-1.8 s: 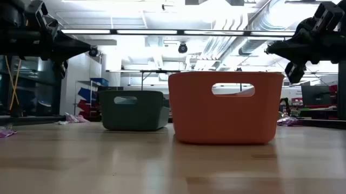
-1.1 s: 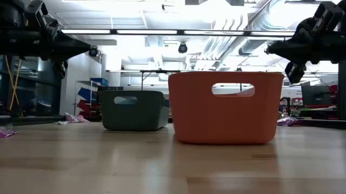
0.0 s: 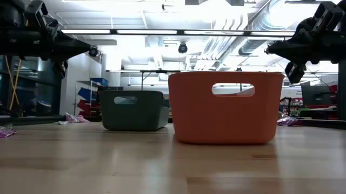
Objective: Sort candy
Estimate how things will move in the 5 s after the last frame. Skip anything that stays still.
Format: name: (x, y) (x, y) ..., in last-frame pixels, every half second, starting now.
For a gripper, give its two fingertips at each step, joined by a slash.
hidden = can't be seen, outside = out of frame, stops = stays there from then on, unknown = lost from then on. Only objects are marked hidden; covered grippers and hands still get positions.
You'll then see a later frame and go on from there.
brown candy packet: hidden hidden hidden hidden hidden hidden (128, 66) (130, 80) hidden hidden hidden
robot's left gripper: (91, 49)/(91, 49) (89, 32)/(89, 32) (123, 22)/(123, 22) (110, 77)/(118, 74) (98, 110)/(110, 111) (108, 125)/(116, 125) (117, 80)/(118, 80) (128, 78)/(130, 77) (101, 78)/(108, 69) outside outside
robot's right gripper: (268, 52)/(268, 52) (268, 52)/(268, 52) (268, 52)/(268, 52) (266, 40)/(266, 40) (272, 20)/(272, 20) (273, 20)/(273, 20) (276, 10)/(276, 11) (276, 10)/(276, 10) outside/(258, 2) (225, 9)/(227, 20) (224, 10)/(226, 21)

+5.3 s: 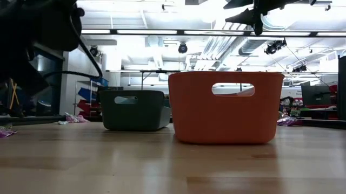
purple candy wrapper: (3, 133) (3, 133) (3, 133) (3, 133) (3, 133) (12, 133) (24, 132) (24, 132) (24, 132) (33, 122) (58, 93)
robot's left gripper: outside outside (136, 73)/(137, 71) (81, 76)/(85, 70) outside outside (53, 88)/(54, 87) (20, 111)/(25, 107) (17, 134)/(25, 143) (22, 131)/(29, 135) (71, 87)/(71, 87)
robot's right gripper: (224, 10)/(226, 21) (224, 11)/(226, 21) (223, 12)/(226, 22) (223, 13)/(226, 23) (224, 15)/(226, 25) (224, 15)/(226, 25) (224, 15)/(226, 25) (224, 16)/(226, 25) (224, 16)/(226, 26) stops

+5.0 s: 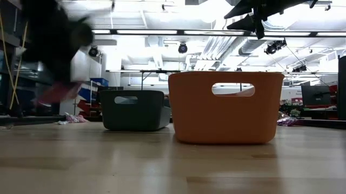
robot's left gripper: (71, 87)/(71, 87) (167, 43)/(167, 42) (193, 49)/(194, 35) (72, 79)/(71, 69) outside outside (15, 69)/(14, 69) (169, 50)/(169, 48) (182, 56)/(182, 45) (12, 86)/(10, 85) outside
robot's right gripper: (224, 19)/(227, 28) (224, 17)/(227, 26) (224, 17)/(227, 26) (224, 17)/(227, 26) (224, 17)/(227, 26) (224, 17)/(227, 26) (224, 17)/(227, 26) (223, 12)/(225, 21) (223, 9)/(225, 19) (223, 15)/(226, 24) (222, 18)/(225, 27)

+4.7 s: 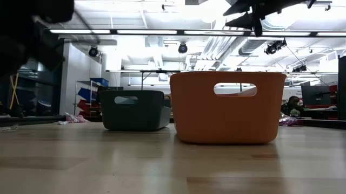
silver foil wrapper: (7, 128) (4, 129) (67, 73) (151, 59) hidden hidden hidden hidden hidden hidden hidden
small white wrapper: (62, 122) (62, 122) (62, 122) (62, 122) (62, 122) (62, 122) (62, 122) (62, 122) (66, 123) (120, 71) hidden
robot's left gripper: outside outside (22, 104)/(23, 104) (155, 50)/(155, 50) (229, 65)/(229, 65) (224, 78)/(230, 72) (129, 81)/(138, 82) (58, 110)/(74, 111) (57, 127)/(68, 127) (126, 73)/(126, 73) (191, 71)/(191, 71)
robot's right gripper: (223, 17)/(226, 26) (222, 19)/(225, 28) (222, 20)/(225, 28) (224, 10)/(226, 19) outside outside outside stops

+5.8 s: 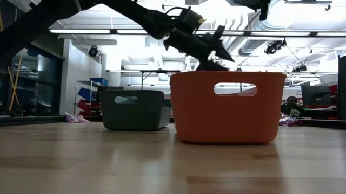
robot's left gripper: (227, 69)/(233, 61) (139, 88)/(148, 87) (83, 108)/(92, 110) (75, 109)/(85, 109) (70, 110)/(79, 110) (73, 114)/(82, 112) (73, 114)/(82, 114) (80, 113)/(81, 113) (93, 101)/(93, 101) (78, 105)/(78, 105) (76, 112)/(76, 112)
robot's right gripper: outside/(234, 1) outside/(234, 4) outside/(234, 5) outside/(234, 5) outside/(233, 7) (232, 1)/(233, 11) (232, 3)/(233, 14) (232, 2)/(233, 13) (232, 4)/(234, 14) (234, 11)/(236, 21) (236, 16)/(239, 25)

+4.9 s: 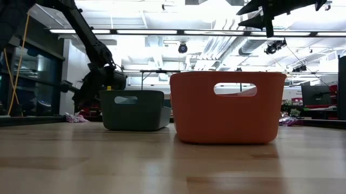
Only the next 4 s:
pink candy wrapper: (77, 119) (79, 120) (80, 122) (81, 122) (81, 122) (81, 122) (81, 122) (89, 114) (137, 76)
robot's left gripper: (76, 111)/(76, 111) (78, 119)/(78, 119) (91, 122)/(91, 122) (96, 95)/(96, 95) (106, 93)/(106, 93) (87, 103)/(92, 102) (79, 111)/(86, 114) (77, 123)/(79, 125) (131, 62)/(131, 62)
robot's right gripper: (236, 16)/(238, 25) (237, 18)/(240, 27) (238, 20)/(241, 28) (238, 17)/(240, 26) (238, 17)/(240, 27) (238, 19)/(241, 29) (220, 26)/(222, 37) (220, 24)/(221, 34) outside/(237, 5)

